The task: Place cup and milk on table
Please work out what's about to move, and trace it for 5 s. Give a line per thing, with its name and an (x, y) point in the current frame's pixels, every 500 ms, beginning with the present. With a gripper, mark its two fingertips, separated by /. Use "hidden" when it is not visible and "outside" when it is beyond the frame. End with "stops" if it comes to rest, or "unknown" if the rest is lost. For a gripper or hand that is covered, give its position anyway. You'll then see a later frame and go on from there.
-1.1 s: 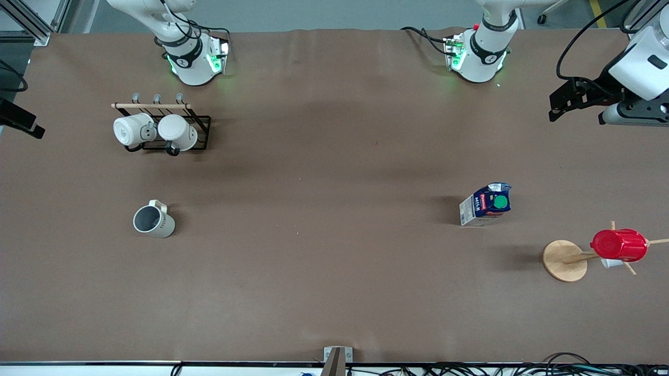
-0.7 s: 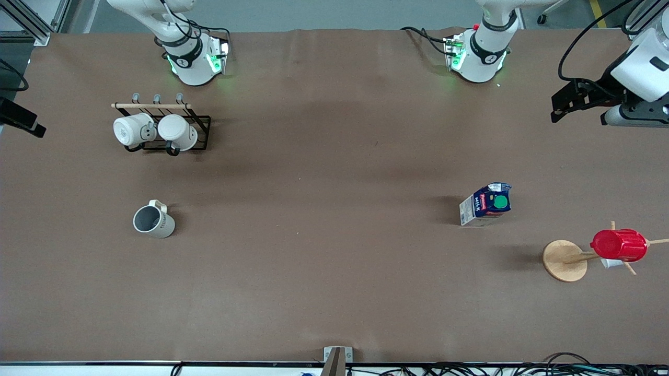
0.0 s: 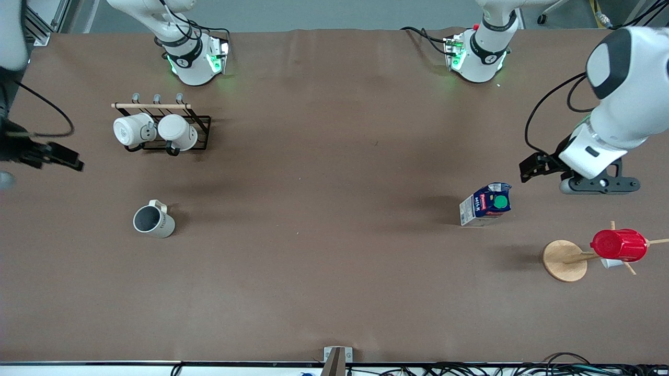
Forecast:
grey mug: (154, 219) (154, 219) (154, 219) (154, 219) (158, 220) (186, 227) (277, 227) (324, 217) (333, 214) stops
blue and white milk carton: (485, 205) (485, 205) (485, 205) (485, 205) (486, 205) (487, 206) (475, 205) (433, 203) (385, 204) (368, 207) (362, 207)
robot's left gripper: (524, 180)/(561, 180) (505, 196)/(538, 195) (488, 203)/(518, 203) (488, 202)/(509, 202) (490, 203)/(504, 203) (492, 203)/(503, 203) (480, 201)/(492, 201) (436, 197)/(448, 197) (385, 200)/(397, 199) (368, 203)/(379, 202) (361, 205)/(373, 203)
robot's right gripper: (42, 164)/(79, 166) (94, 201)/(125, 201) (122, 216)/(151, 215) (129, 222)/(151, 221) (140, 221)/(141, 221) (168, 229)/(169, 229) (264, 229)/(265, 229) (310, 217)/(312, 217) (318, 215)/(321, 215) (294, 214)/(319, 219) (186, 199)/(221, 212)

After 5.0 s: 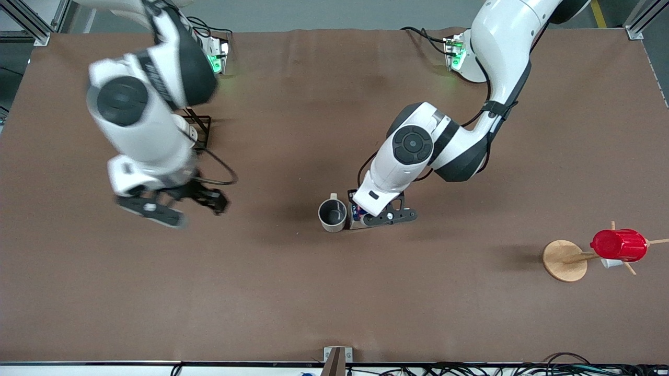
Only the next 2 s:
robot's left gripper: (361, 205)/(372, 203) (356, 204)/(368, 204) (351, 207)/(375, 204) (412, 210)/(449, 201) (526, 172)/(571, 169)
robot's right gripper: (174, 197)/(209, 210) (35, 165)/(74, 181) outside/(20, 152) (4, 145)/(46, 151) (4, 141)/(46, 147)

